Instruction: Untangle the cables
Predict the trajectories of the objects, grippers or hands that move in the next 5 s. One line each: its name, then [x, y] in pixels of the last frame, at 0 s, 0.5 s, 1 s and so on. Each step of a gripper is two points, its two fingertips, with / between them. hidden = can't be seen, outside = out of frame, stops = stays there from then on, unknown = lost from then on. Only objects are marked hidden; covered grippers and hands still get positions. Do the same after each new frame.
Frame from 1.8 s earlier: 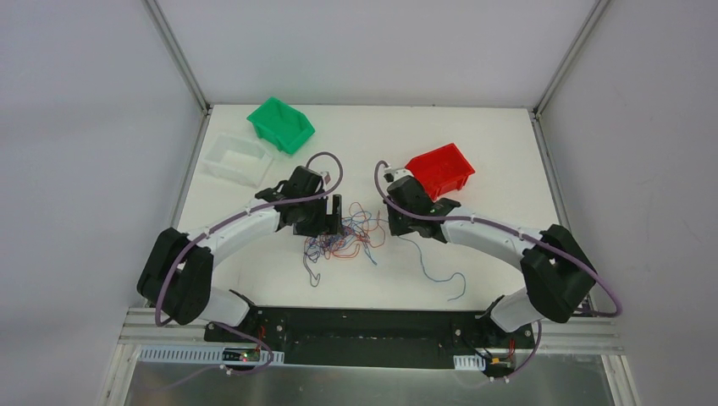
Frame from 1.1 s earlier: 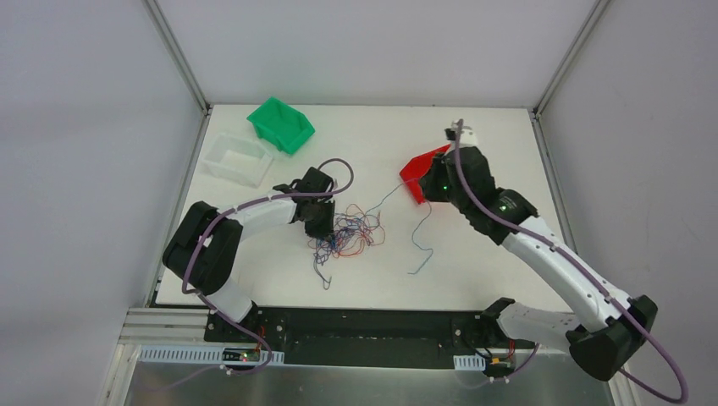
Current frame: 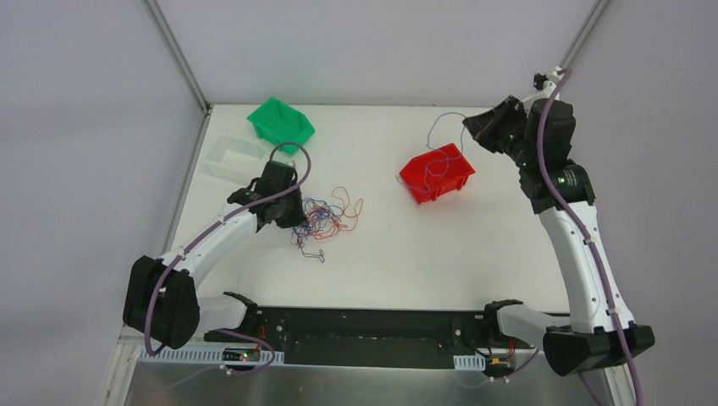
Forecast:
blue cable: [438, 154] [405, 142] [361, 135] [295, 152] [269, 176] [290, 184] stops
tangled bundle of cables: [321, 221] [334, 229] [340, 240] [340, 239] [340, 239] [340, 239] [340, 239] [340, 239] [340, 239] [371, 232] [387, 231]
orange cable: [346, 213] [358, 222] [366, 229] [366, 229] [366, 229] [366, 229] [366, 229] [366, 229] [360, 235] [392, 235] [411, 232]
robot's left gripper: [307, 221]/[307, 221] [328, 234]/[328, 234] [317, 235]/[337, 234] [275, 223]/[300, 214] [232, 213]/[261, 200] [245, 202]/[280, 194] [261, 206]/[295, 196] [269, 212]/[301, 201] [268, 210]/[301, 198] [265, 208]/[298, 197] [273, 200]/[304, 191]
robot's right gripper: [467, 121]/[467, 121] [428, 97]/[428, 97] [369, 94]/[369, 94] [283, 99]/[283, 99] [248, 122]/[266, 126] [318, 136]/[340, 141] [355, 227]/[384, 227] [352, 242]/[381, 242] [335, 244]/[365, 236] [383, 233]/[410, 229] [401, 236]/[429, 235]

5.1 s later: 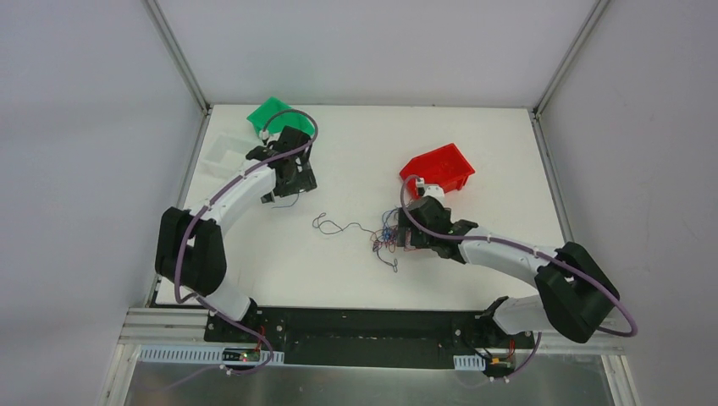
blue cable: [294, 185] [294, 185] [292, 185] [280, 174] [269, 161] [245, 165] stops
robot's left gripper: [274, 197]/[305, 189] [274, 194]/[303, 187] [279, 193]/[292, 188] [284, 191]/[284, 191] [269, 161]/[269, 161] [238, 153]/[238, 153] [234, 157]/[239, 153] [217, 152]/[234, 138] [224, 205]/[238, 184] [226, 207]/[234, 189] [227, 196]/[233, 182]

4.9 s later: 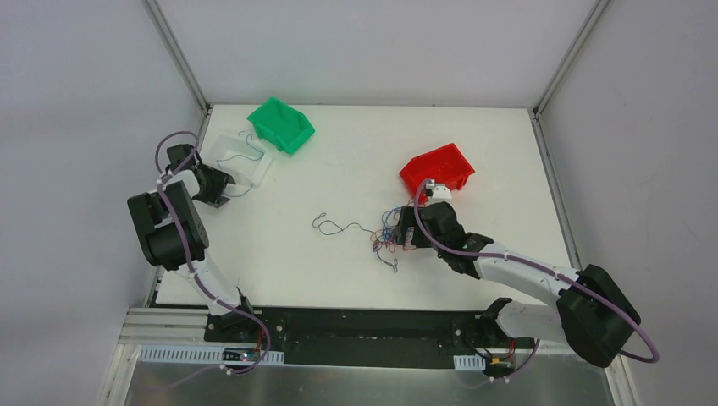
blue cable: [240, 166] [240, 166] [239, 164] [239, 158] [238, 150] [239, 156] [240, 171] [237, 180] stops
clear plastic bin: [238, 158] [238, 158] [239, 157] [240, 157] [239, 158] [236, 165] [234, 180] [236, 187] stops
robot's left gripper: [227, 196]/[233, 183] [218, 188]/[234, 174] [217, 185]/[228, 178] [221, 178]/[222, 177] [214, 139]/[215, 139] [233, 164]/[233, 163] [234, 191]/[235, 191] [221, 181]/[238, 171] [241, 150]/[261, 146] [243, 161]/[258, 159] [249, 164]/[250, 164]

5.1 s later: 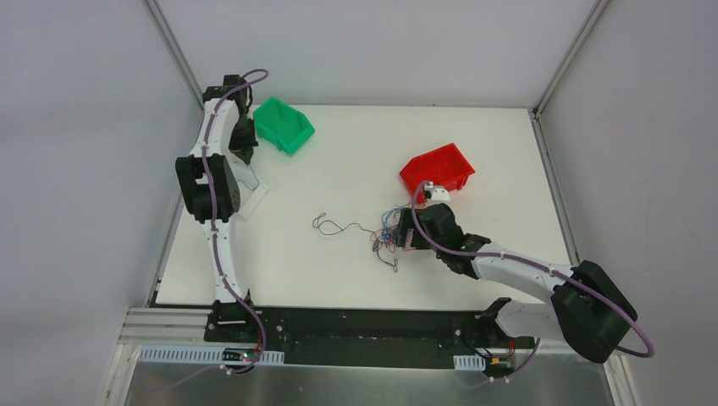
blue cable: [237, 179] [236, 181] [230, 182] [231, 181] [232, 190] [230, 196] stops
clear plastic bin: [236, 187] [236, 187] [236, 187] [236, 188] [233, 191] [229, 196] [226, 195] stops
robot's left gripper: [249, 161]/[249, 161] [234, 156]/[234, 156] [218, 157]/[218, 157] [219, 157]/[219, 157] [225, 185]/[225, 185] [225, 194]/[231, 189] [236, 173]/[263, 157] [339, 203]/[366, 210] [363, 207]/[385, 219] [375, 212]/[395, 224] [376, 218]/[396, 229]
robot's right gripper: [395, 232]/[421, 232] [395, 231]/[421, 231] [396, 232]/[422, 231] [396, 231]/[422, 231] [396, 231]/[422, 231] [396, 232]/[422, 232] [399, 229]/[425, 229] [409, 222]/[434, 224] [421, 220]/[445, 227] [426, 218]/[442, 225] [424, 230]/[425, 231]

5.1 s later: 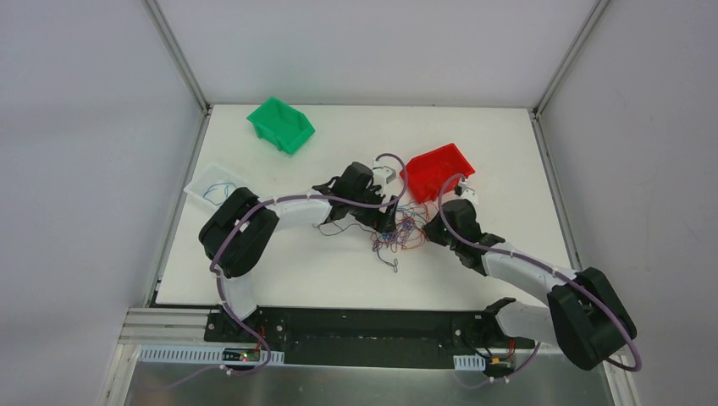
tangled bundle of cables: [393, 231] [400, 230] [400, 229] [395, 226] [390, 222] [386, 221] [386, 221] [386, 221] [381, 219] [371, 216] [365, 215]
orange cable: [417, 229] [426, 225] [430, 225] [435, 223] [434, 221] [426, 223] [426, 223] [426, 223] [414, 226] [402, 226] [395, 225]
robot's left gripper: [376, 217]/[396, 229] [376, 217]/[396, 229] [391, 225]/[394, 227] [349, 206]/[349, 206] [337, 201]/[345, 201] [336, 202]/[360, 209] [330, 216]/[350, 225] [341, 221]/[342, 222] [338, 217]/[338, 217] [321, 206]/[322, 206] [320, 208]/[320, 209]
robot's right gripper: [425, 227]/[425, 227] [434, 220]/[434, 220] [434, 223]/[434, 223] [454, 219]/[454, 219] [452, 219]/[462, 225] [437, 220]/[454, 228] [432, 219]/[450, 227] [431, 220]/[449, 227] [419, 222]/[441, 230] [419, 221]/[439, 230] [408, 223]/[429, 231]

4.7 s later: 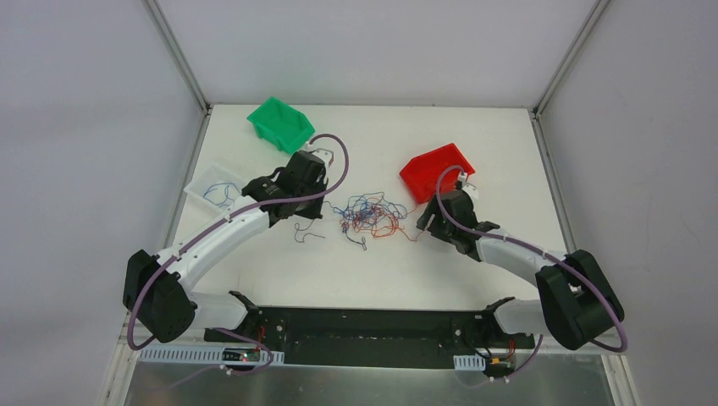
tangled bundle of cables: [365, 215] [365, 215] [335, 222] [324, 224] [320, 224] [320, 226] [321, 224] [323, 218] [325, 213] [280, 234] [280, 234]
orange cable: [397, 225] [393, 225] [410, 225] [401, 232] [388, 236] [381, 238] [402, 223] [440, 196] [477, 169] [503, 178] [467, 164]
robot's left gripper: [319, 209]/[319, 209] [321, 209]/[321, 209] [268, 191]/[269, 191] [266, 190]/[266, 190] [295, 190]/[296, 190] [297, 197]/[298, 197] [294, 202]/[294, 202] [284, 204]/[284, 204] [258, 203]/[259, 203] [256, 203]/[257, 203] [291, 203]/[291, 203]
robot's right gripper: [419, 221]/[439, 230] [408, 226]/[418, 229] [459, 218]/[459, 218] [485, 222]/[485, 222] [404, 219]/[425, 222] [382, 227]/[411, 229] [386, 230]/[405, 229] [400, 208]/[400, 208] [485, 146]/[485, 146] [536, 154]/[536, 154] [476, 145]/[476, 145]

